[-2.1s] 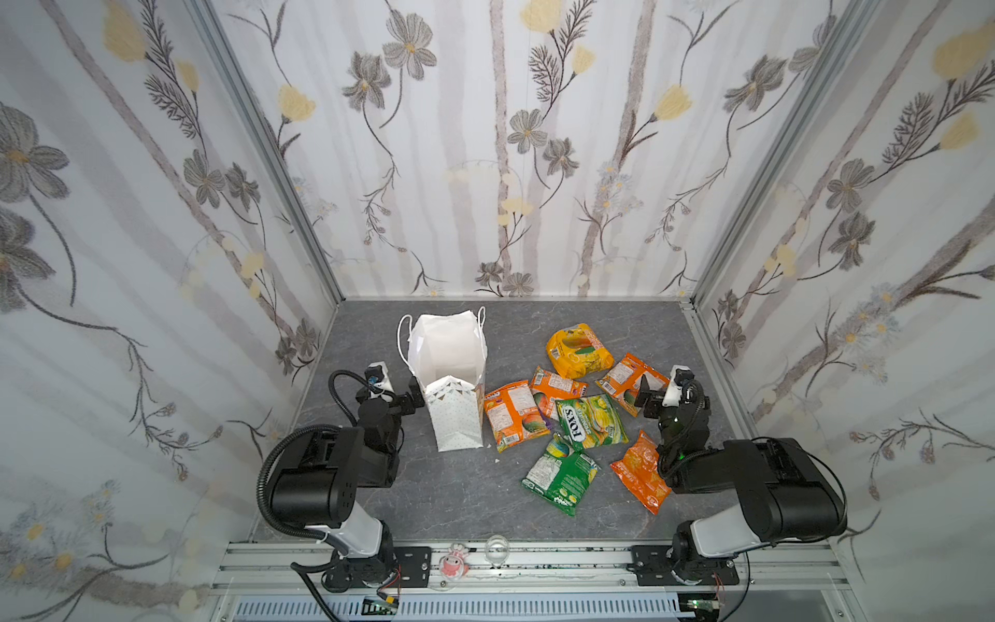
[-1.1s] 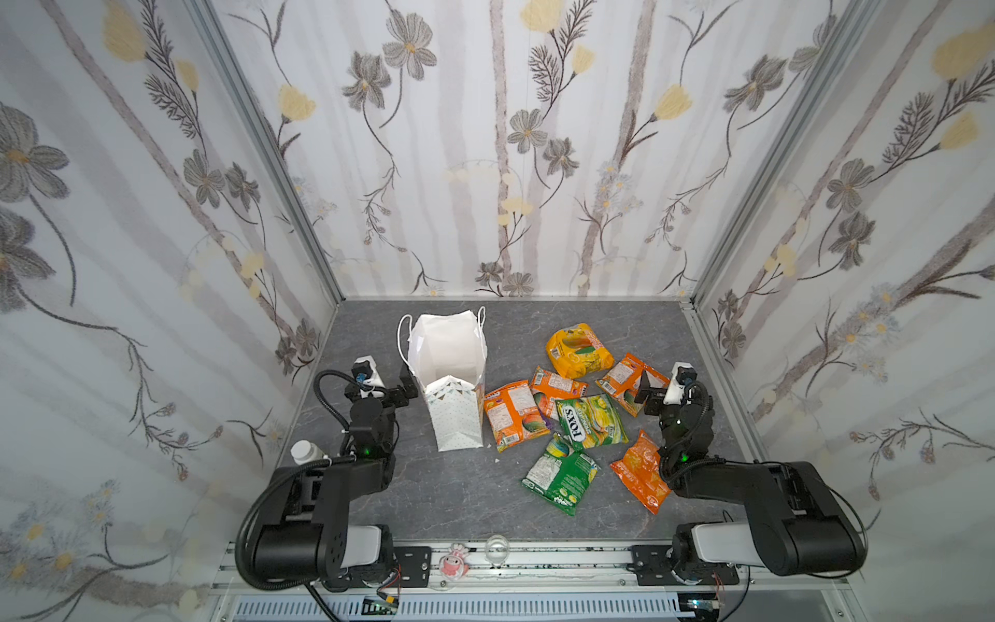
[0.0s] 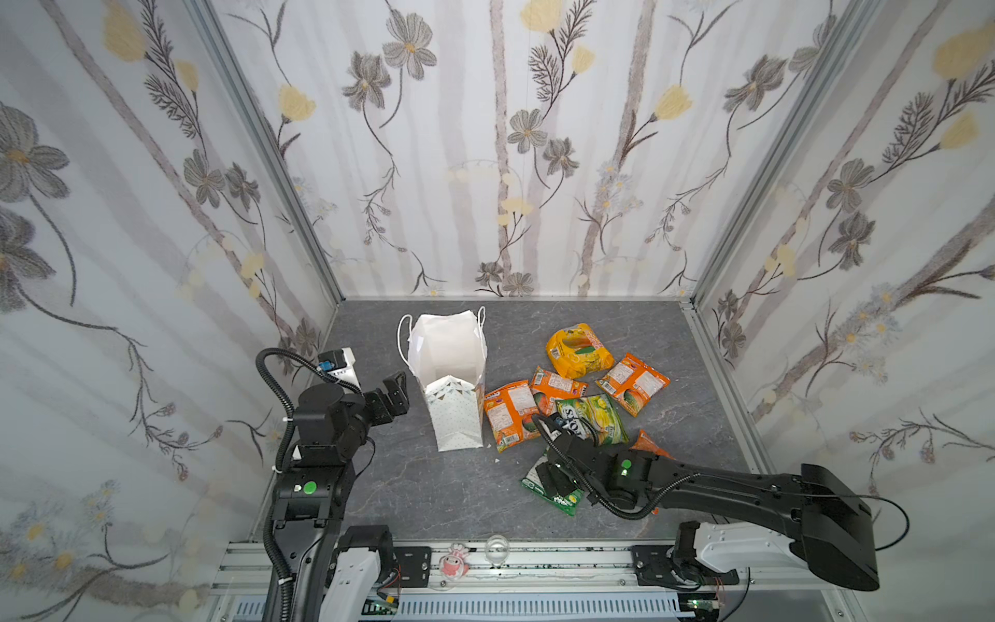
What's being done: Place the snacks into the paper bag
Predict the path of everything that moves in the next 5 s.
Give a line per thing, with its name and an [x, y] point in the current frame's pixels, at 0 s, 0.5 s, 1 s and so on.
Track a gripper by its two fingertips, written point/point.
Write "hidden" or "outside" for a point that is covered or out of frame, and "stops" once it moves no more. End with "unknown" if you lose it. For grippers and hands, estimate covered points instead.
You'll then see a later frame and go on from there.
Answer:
green candy packet: [561, 474] [561, 474] [561, 474] [561, 474] [561, 474] [562, 473] [561, 468] [558, 462] [554, 454] [535, 440] [516, 425]
robot's left gripper: [359, 385]/[403, 375] [368, 384]/[411, 377] [366, 379]/[409, 372] [372, 368]/[414, 363] [370, 372]/[412, 365] [383, 375]/[422, 370] [386, 379]/[425, 374] [386, 379]/[424, 374] stops
robot's right gripper: [538, 471]/[571, 452] [540, 505]/[569, 484] [541, 508]/[570, 489] [549, 515]/[573, 500] [551, 512]/[567, 502] [557, 506]/[557, 506] [553, 496]/[554, 496] [563, 475]/[563, 475] [570, 452]/[570, 452] [565, 430]/[565, 430] [545, 413]/[545, 413]

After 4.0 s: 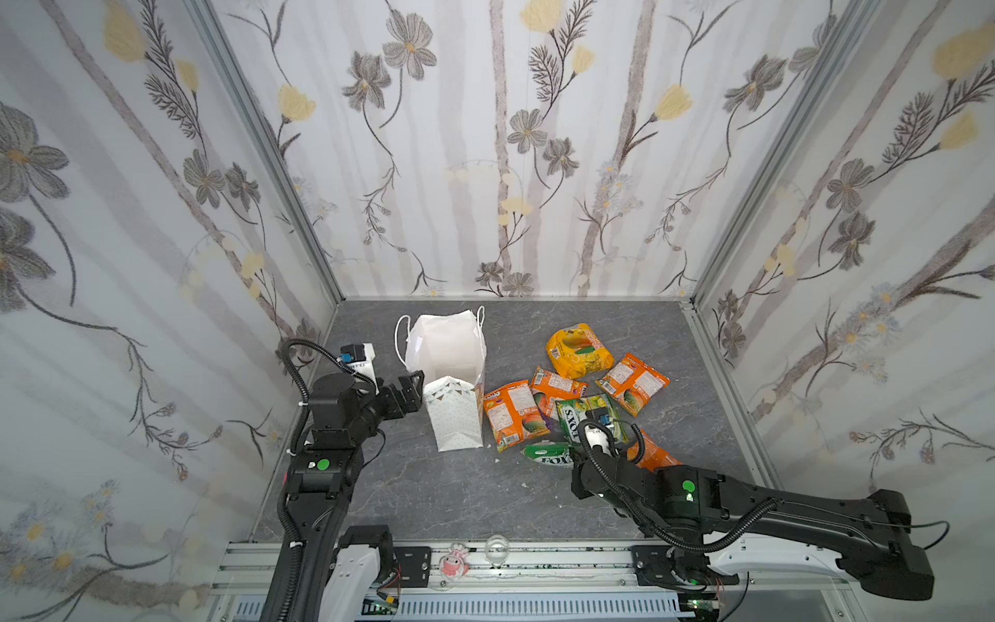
green candy packet: [554, 454] [535, 440] [516, 425] [497, 411] [460, 382] [449, 348] [445, 333] [441, 330] [438, 334] [436, 339] [434, 344]
robot's right gripper: [570, 452]/[570, 452] [565, 430]/[565, 430] [545, 413]/[545, 413] [516, 391]/[516, 391] [478, 358]/[479, 358] [464, 312]/[464, 312] [459, 308]/[459, 308] [453, 307]/[453, 307] [453, 319]/[454, 318] [448, 328]/[448, 327] [445, 327]/[445, 327]

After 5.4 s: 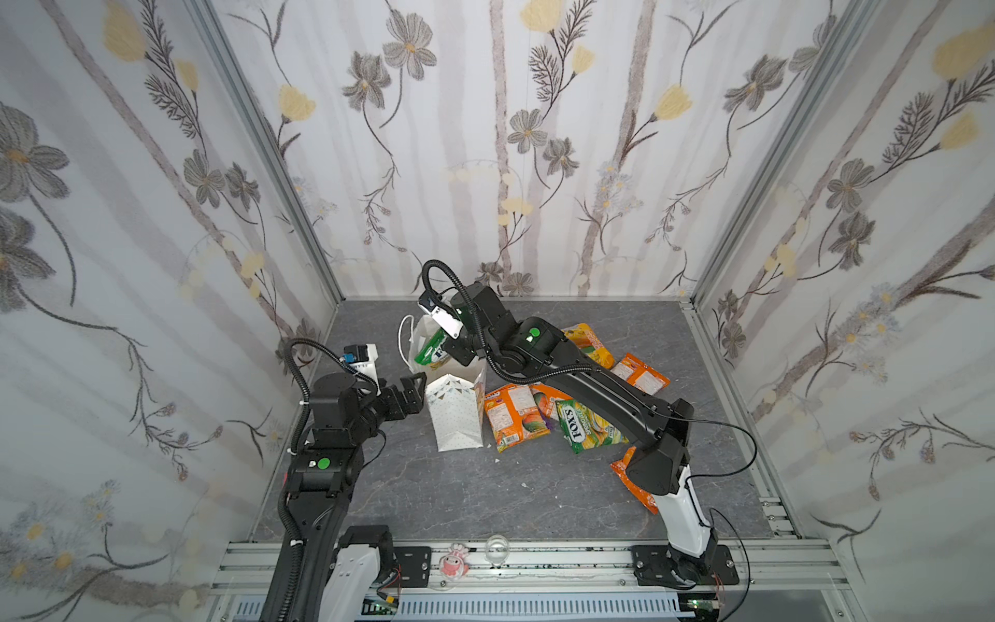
robot's left gripper: [385, 381]/[424, 376] [386, 381]/[424, 376] [386, 381]/[425, 376] [385, 381]/[424, 376] [382, 381]/[422, 375] [381, 381]/[420, 375] [375, 381]/[415, 373] [374, 381]/[415, 374] [369, 381]/[410, 373] [370, 368]/[411, 360] [367, 370]/[408, 360]
robot's right gripper: [448, 327]/[448, 327] [443, 329]/[445, 327] [438, 331]/[444, 325] [426, 330]/[433, 323] [442, 352]/[452, 340] [501, 373]/[513, 362] [537, 403]/[550, 395] [549, 429]/[565, 421] [561, 433]/[580, 429] [539, 446]/[564, 438] [539, 439]/[563, 433]

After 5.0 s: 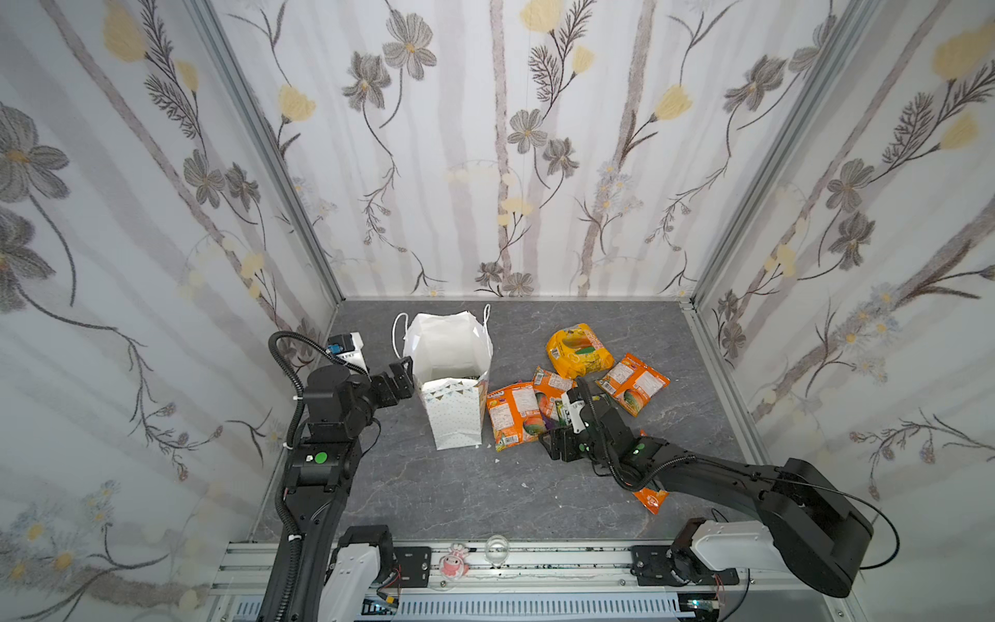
orange snack packet with white labels: [516, 415] [516, 415] [516, 415] [516, 415] [515, 414] [515, 413] [523, 408] [544, 401] [539, 392] [519, 390] [502, 384]
robot's right gripper: [539, 439]/[563, 434] [537, 440]/[559, 435] [529, 436]/[550, 432] [528, 438]/[548, 434] [531, 437]/[542, 435] [535, 438]/[540, 438] [543, 430]/[543, 430] [551, 411]/[551, 411] [542, 403]/[542, 403] [531, 399]/[531, 399] [522, 387]/[522, 387]

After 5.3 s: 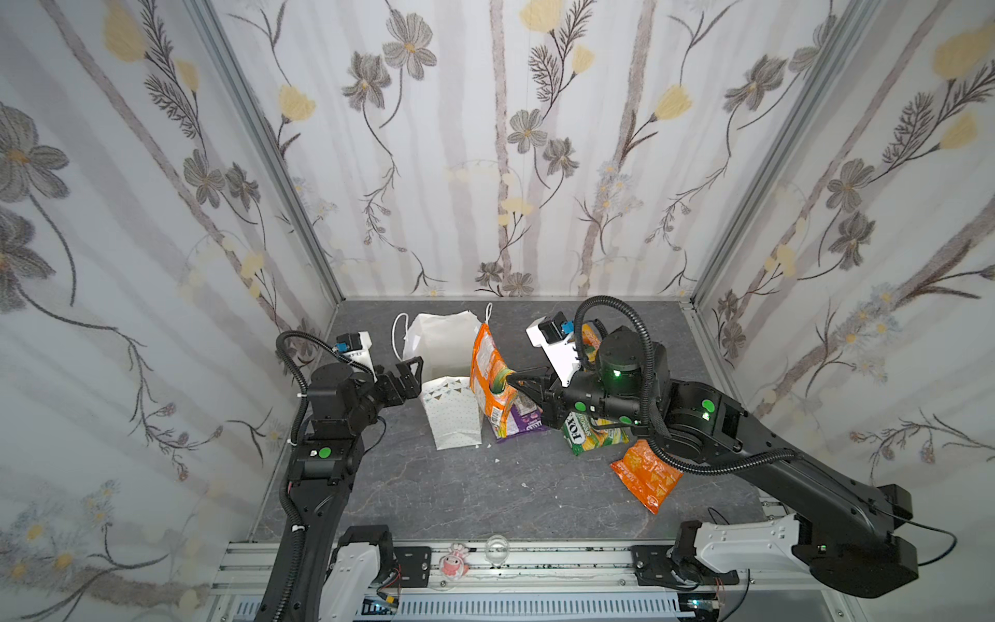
orange snack packet with white labels: [493, 379] [471, 358] [454, 333] [451, 333] [438, 336] [432, 342] [417, 351] [424, 364] [429, 372] hidden [445, 389]
robot's right gripper: [509, 378]/[509, 378] [489, 352]/[490, 352] [460, 325]/[460, 325] [455, 324]/[455, 323] [441, 322]/[441, 322] [432, 331]/[432, 331] [418, 347]/[418, 346] [414, 353]/[423, 346] [411, 356]/[420, 349] [430, 359]/[440, 351] [527, 403]/[540, 396]

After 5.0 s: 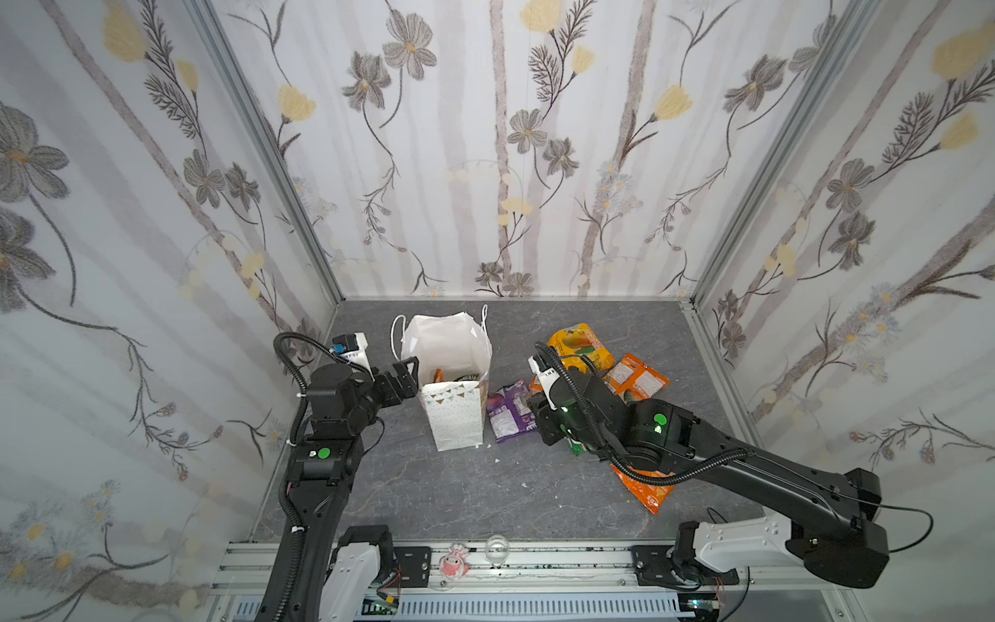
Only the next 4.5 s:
robot's right gripper: [527, 403]/[540, 396] [570, 438]/[584, 433] [597, 462]/[617, 459] [611, 472]/[637, 469] [613, 476]/[642, 474] [612, 467]/[641, 466] [612, 467]/[640, 466] [619, 466]/[633, 466] [627, 466]/[627, 466] [617, 457]/[617, 457]

